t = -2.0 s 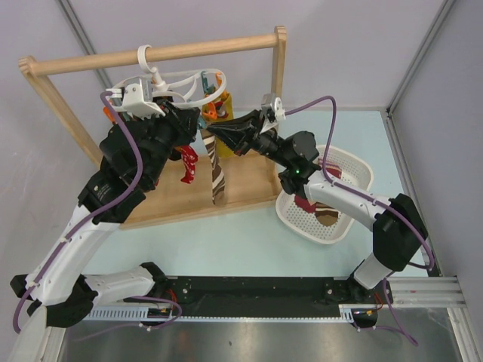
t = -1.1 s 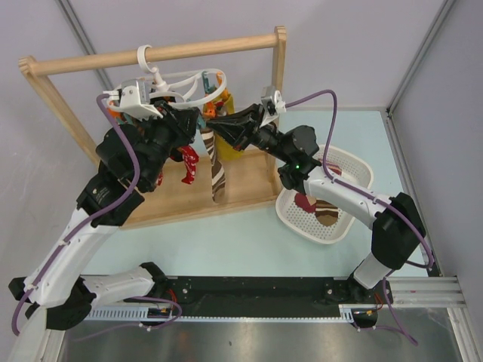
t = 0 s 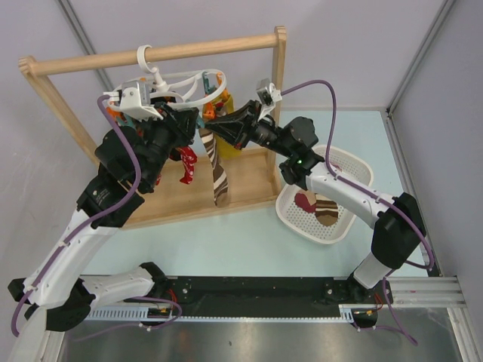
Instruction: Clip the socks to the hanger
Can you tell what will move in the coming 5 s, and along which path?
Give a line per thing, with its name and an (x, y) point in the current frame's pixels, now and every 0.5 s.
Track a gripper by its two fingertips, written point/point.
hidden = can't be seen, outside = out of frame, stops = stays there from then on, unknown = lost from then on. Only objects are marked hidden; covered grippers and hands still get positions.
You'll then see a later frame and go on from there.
brown striped sock: (216, 167) (216, 167) (216, 166) (216, 165) (217, 164) (209, 164) (196, 164) (204, 179) (199, 168) (204, 174) (200, 172)
robot's left gripper: (190, 109)/(195, 109) (191, 109)/(195, 109) (191, 108)/(196, 108) (191, 109)/(196, 108) (193, 109)/(198, 109) (187, 109)/(204, 109) (181, 110)/(203, 109) (178, 111)/(199, 110) (178, 111)/(199, 110) (179, 111)/(198, 110) (168, 119)/(193, 118)
robot's right gripper: (205, 123)/(206, 122) (205, 122)/(205, 121) (205, 121)/(205, 121) (205, 120)/(206, 120) (206, 119)/(206, 119) (205, 119)/(205, 118) (204, 131)/(209, 119) (210, 131)/(215, 115) (204, 132)/(207, 116) (202, 125)/(202, 122) (194, 129)/(195, 126)

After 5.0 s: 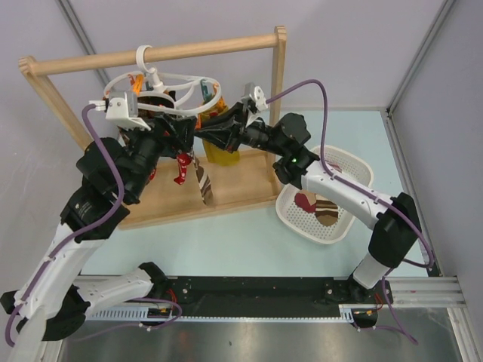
brown striped sock: (202, 171) (190, 176) (197, 174) (191, 176) (194, 172) (194, 168) (197, 166) (200, 178) (200, 170) (202, 175) (202, 171)
robot's left gripper: (170, 118)/(194, 116) (154, 130)/(178, 127) (184, 127)/(204, 125) (180, 126)/(201, 123) (187, 120)/(204, 118) (189, 119)/(204, 117) (193, 117)/(207, 117) (195, 117)/(205, 117) (198, 117)/(206, 117) (202, 118)/(208, 118) (202, 117)/(209, 117)
robot's right gripper: (194, 129)/(195, 126) (191, 132)/(193, 129) (194, 133)/(196, 130) (199, 131)/(201, 128) (198, 132)/(200, 129) (198, 131)/(200, 128) (199, 130)/(201, 128) (198, 136)/(203, 129) (230, 140)/(245, 126) (294, 153)/(313, 149) (313, 185)/(325, 185)

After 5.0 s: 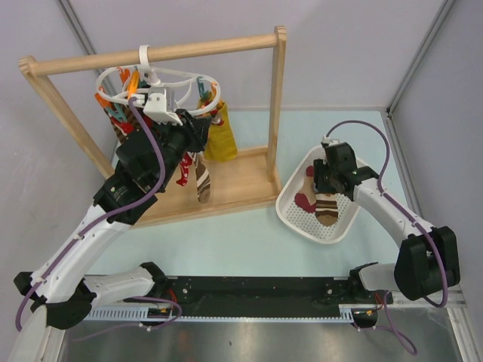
brown striped sock: (325, 205) (325, 204) (325, 201) (327, 182) (330, 153) (324, 173) (318, 201) (316, 212) (316, 212) (318, 210) (317, 195)
robot's right gripper: (315, 187)/(326, 187) (321, 204)/(330, 205) (325, 208)/(330, 209) (332, 184)/(332, 184) (342, 139)/(342, 139) (334, 162)/(334, 162) (319, 208)/(331, 209) (328, 195)/(336, 197) (322, 194)/(329, 196) (326, 190)/(326, 190) (325, 167)/(325, 167)

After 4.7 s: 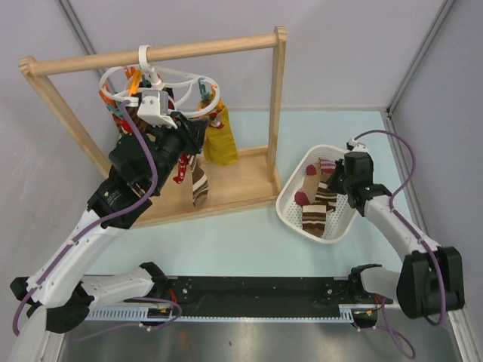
brown striped sock: (318, 208) (304, 184) (272, 172) (235, 173) (215, 171) (215, 170) (216, 171) (218, 171) (217, 171) (215, 171) (216, 168)
robot's right gripper: (330, 181)/(330, 181) (312, 156)/(312, 156) (265, 143)/(265, 143) (226, 146)/(226, 146) (211, 145)/(211, 145) (209, 142)/(209, 142) (210, 140)/(210, 140) (211, 138)/(211, 138) (210, 143)/(210, 143) (213, 141)/(213, 141) (212, 139)/(212, 139)

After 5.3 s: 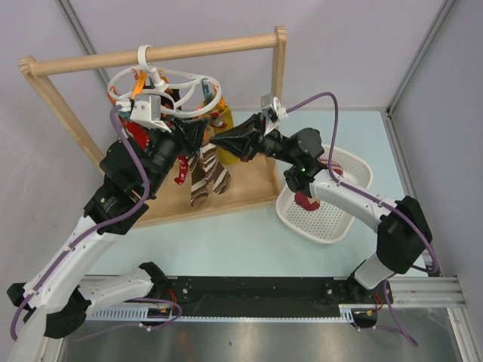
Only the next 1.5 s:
brown striped sock: (197, 173) (196, 173) (192, 174) (179, 175)
brown striped sock: (216, 166) (213, 168) (213, 171) (197, 176)
robot's left gripper: (200, 117)/(206, 118) (201, 117)/(206, 118) (189, 117)/(214, 119) (154, 136)/(183, 139)
robot's right gripper: (210, 137)/(210, 137) (207, 137)/(207, 137) (207, 140)/(208, 131) (244, 132)/(263, 111)

